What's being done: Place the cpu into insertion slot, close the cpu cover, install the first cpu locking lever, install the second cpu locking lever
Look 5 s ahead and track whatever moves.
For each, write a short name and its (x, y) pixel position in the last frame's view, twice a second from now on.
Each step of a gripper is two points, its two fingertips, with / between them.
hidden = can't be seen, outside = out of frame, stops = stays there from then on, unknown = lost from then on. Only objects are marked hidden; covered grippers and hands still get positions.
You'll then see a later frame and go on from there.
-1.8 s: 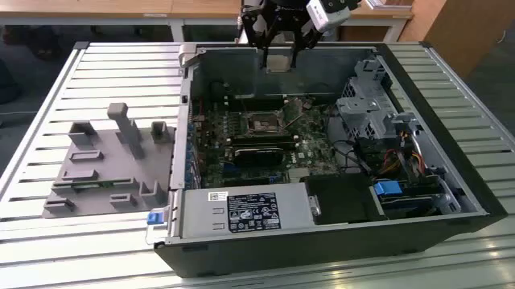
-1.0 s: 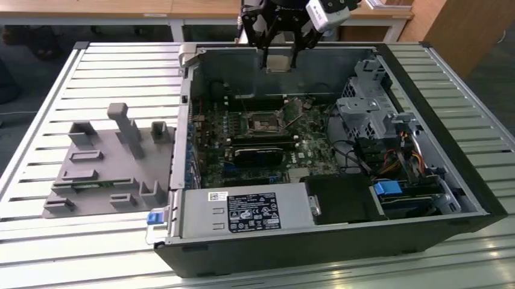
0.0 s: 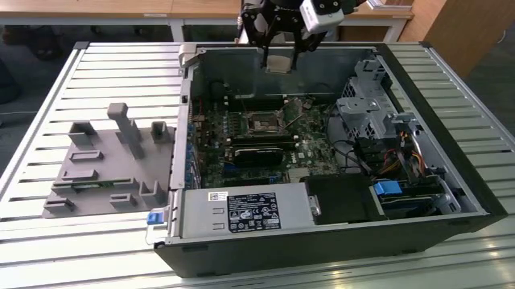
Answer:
gripper: (289, 74)/(266, 72) (289, 75)/(266, 71) (290, 76)/(267, 71) (290, 77)/(268, 71) (290, 79)/(269, 72) (291, 80)/(270, 72) (291, 81)/(270, 72) stops

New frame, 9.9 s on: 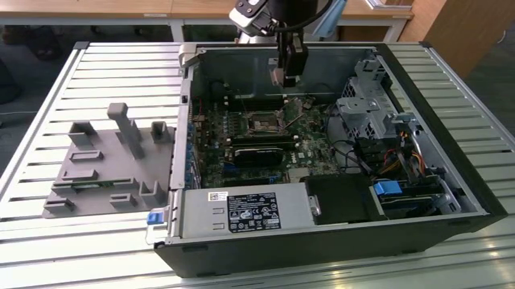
square silver CPU: (282, 76) (282, 77) (282, 78) (282, 79) (282, 81) (281, 84) (279, 86) (278, 89) (276, 91) (275, 94) (273, 96)
gripper: (287, 93)/(283, 78) (286, 94)/(282, 79) (286, 95)/(282, 80) (286, 96)/(282, 81) (285, 98)/(281, 82) (284, 101)/(280, 86) (284, 104)/(279, 89) (283, 106)/(278, 90) (280, 107)/(275, 92) (277, 110)/(273, 95) (277, 111)/(272, 96)

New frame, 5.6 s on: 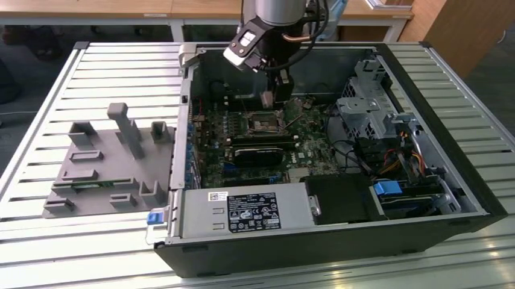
square silver CPU: (272, 99) (271, 101) (269, 104) (268, 107) (267, 110) (266, 112) (265, 115) (265, 117) stops
gripper: (276, 114)/(272, 99) (273, 116)/(269, 101) (272, 119)/(268, 104) (270, 121)/(267, 106) (270, 123)/(266, 109) (269, 126)/(266, 111) (268, 128)/(266, 114) (268, 130)/(265, 115) (267, 131)/(265, 117) stops

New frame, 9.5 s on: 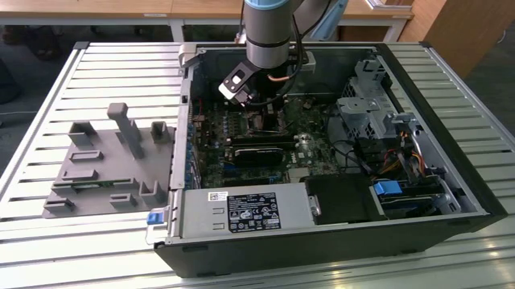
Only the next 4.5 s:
gripper: (266, 136)/(264, 121) (266, 136)/(264, 120) (266, 135)/(264, 119) (266, 133)/(264, 120) (266, 129)/(264, 122) (265, 126)/(265, 124) stops

